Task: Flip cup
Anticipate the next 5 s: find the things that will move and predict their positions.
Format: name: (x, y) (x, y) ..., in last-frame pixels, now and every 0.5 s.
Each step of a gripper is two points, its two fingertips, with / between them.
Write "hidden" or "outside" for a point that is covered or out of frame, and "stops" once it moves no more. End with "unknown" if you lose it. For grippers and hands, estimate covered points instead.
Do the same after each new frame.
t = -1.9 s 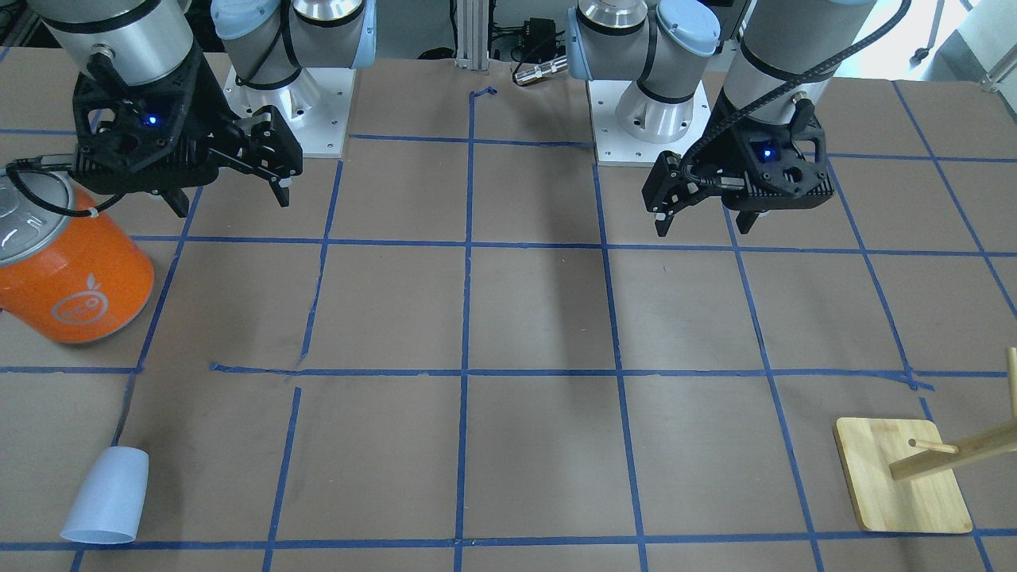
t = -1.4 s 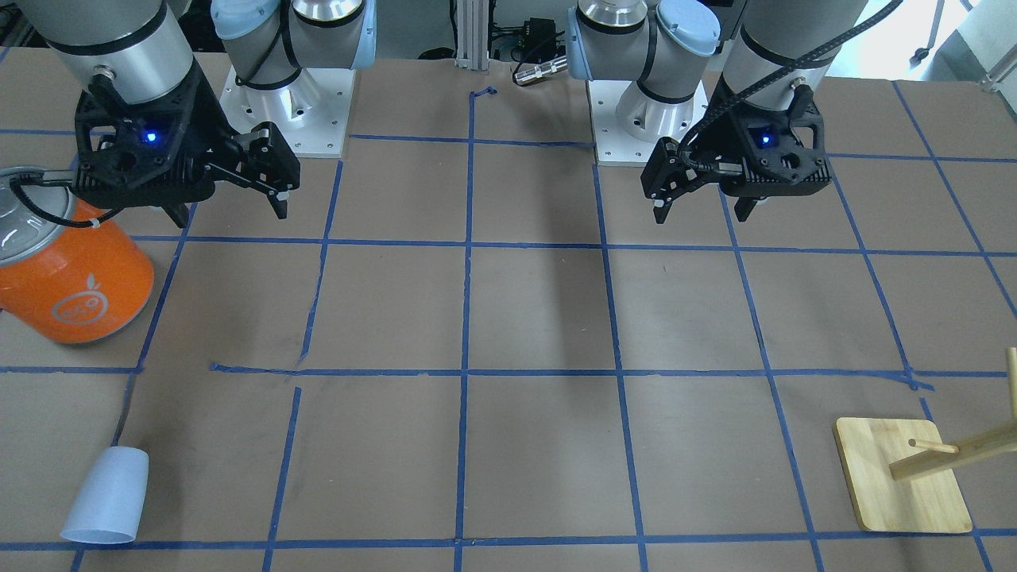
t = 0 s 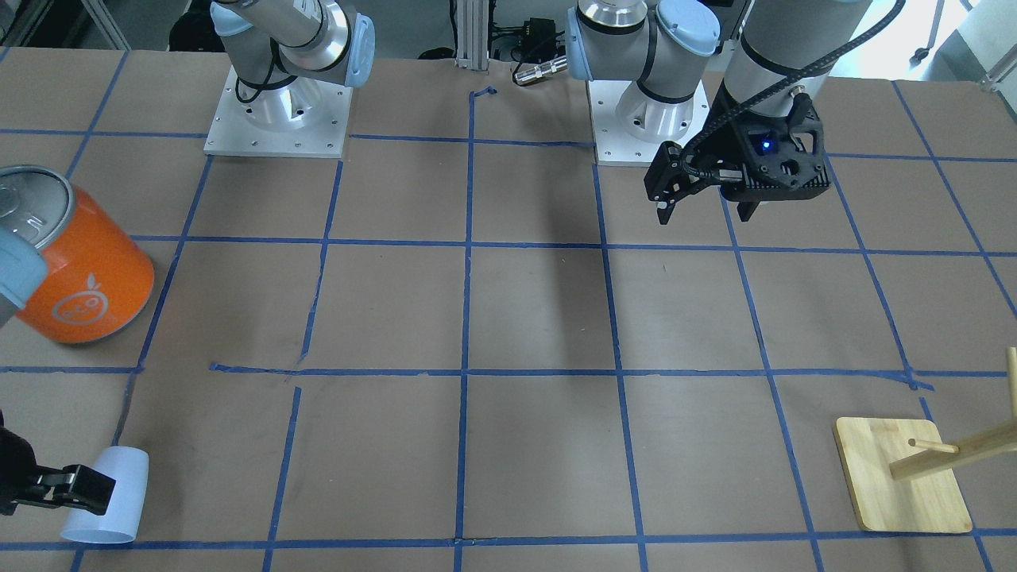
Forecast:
light blue cup: (108, 494) (108, 494) (108, 494) (108, 494) (108, 494) (108, 494) (120, 492) (185, 481) (251, 470) (350, 444) (463, 401)
robot's left gripper: (737, 220)/(664, 221) (737, 221)/(664, 222) (737, 221)/(664, 222) (737, 221)/(665, 223) (738, 222)/(665, 223) (738, 222)/(665, 224) (738, 222)/(665, 224) (740, 221)/(666, 219) (761, 224)/(688, 227) (775, 226)/(703, 231) (776, 227)/(704, 232)
robot's right gripper: (99, 506)/(16, 505) (120, 517)/(41, 519) (128, 520)/(53, 522) (131, 529)/(60, 530) (138, 529)/(68, 530) (142, 529)/(74, 526) (135, 527)/(91, 525) (120, 523)/(96, 524) (209, 508)/(182, 515) (388, 458)/(366, 472) (501, 398)/(488, 416)

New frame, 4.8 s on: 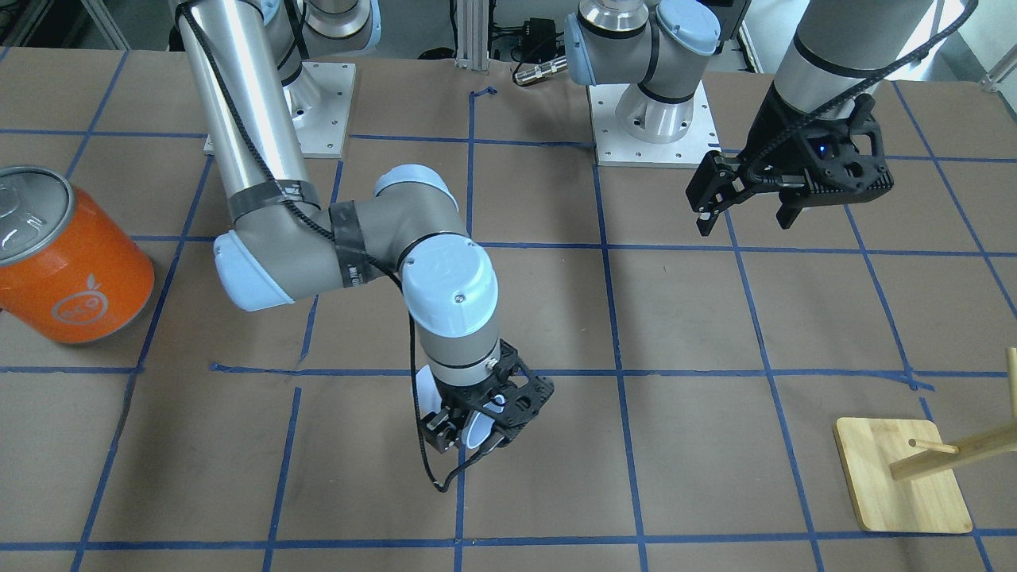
light blue cup: (453, 410) (484, 381) (491, 379) stops
robot's left gripper: (776, 227)/(704, 232) (776, 225)/(704, 231) (774, 229)/(703, 234) (774, 231)/(702, 236) (774, 232)/(702, 237) (773, 231)/(702, 237) (773, 234)/(703, 240) (767, 248)/(697, 253) (698, 312)/(636, 309) (629, 370)/(576, 361) (580, 387)/(528, 376)
robot's right gripper: (481, 413)/(465, 429) (520, 373)/(516, 393) (521, 371)/(521, 390) (522, 371)/(520, 389) (522, 364)/(519, 393) (530, 349)/(525, 399) (515, 320)/(501, 376) (417, 283)/(373, 338) (312, 203)/(233, 241) (278, 169)/(187, 188) (248, 175)/(155, 189)

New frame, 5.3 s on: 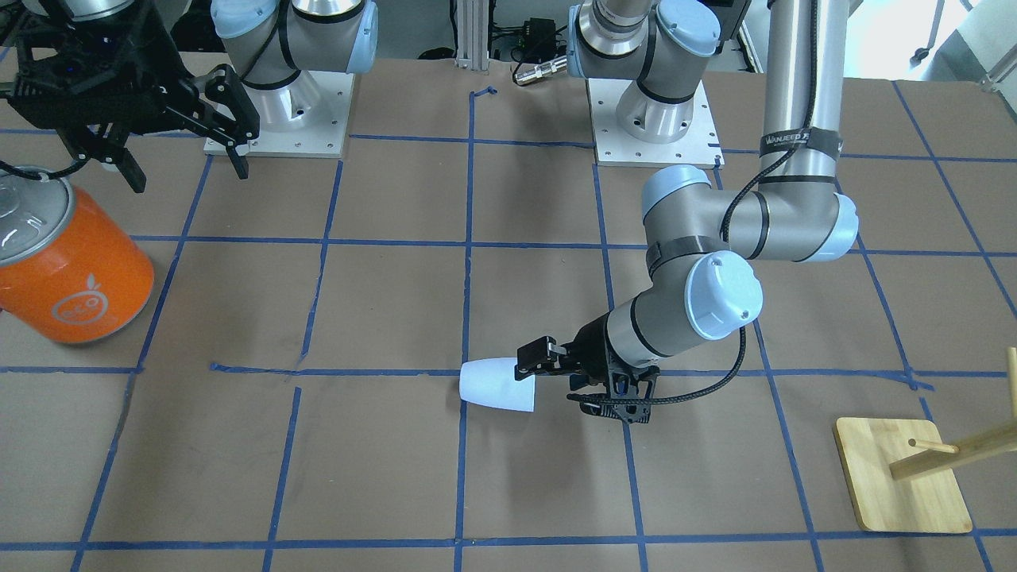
light blue cup: (497, 383) (499, 383) (500, 383) (531, 404) (581, 422) (636, 434) (691, 447) (715, 451) (719, 450) stops
robot's left gripper: (563, 390)/(512, 379) (535, 387)/(486, 376) (509, 383)/(481, 378) (503, 397)/(498, 397) (564, 434)/(558, 434) (655, 462)/(648, 462) (691, 467)/(684, 467) (693, 464)/(688, 465) (697, 463)/(691, 463) (718, 450)/(679, 451) (756, 384)/(682, 385)

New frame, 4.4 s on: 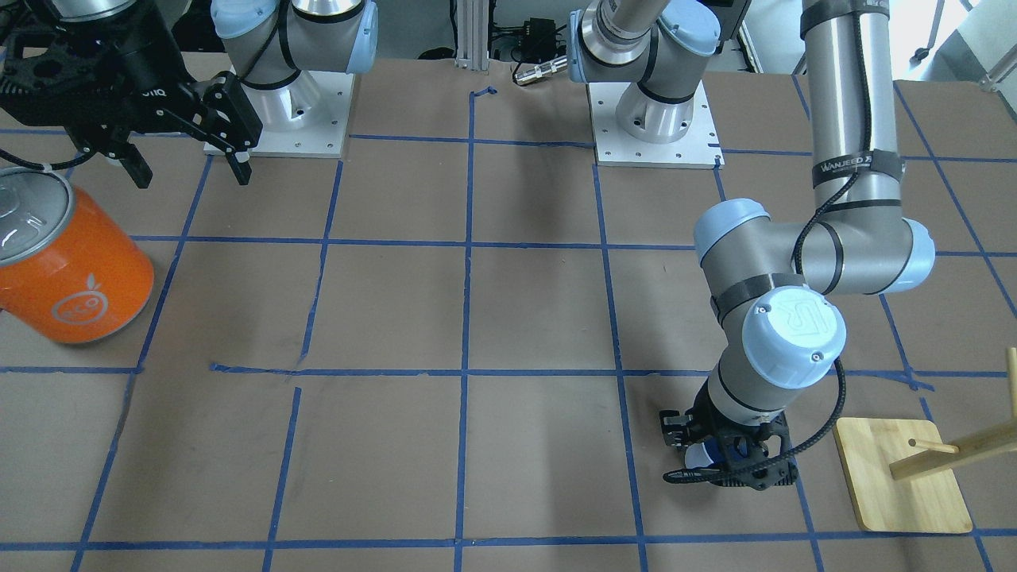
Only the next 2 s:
robot's left gripper: (711, 454)/(682, 455) (753, 398)/(680, 400) (768, 278)/(690, 278) (771, 237)/(692, 237) (762, 215)/(685, 214)

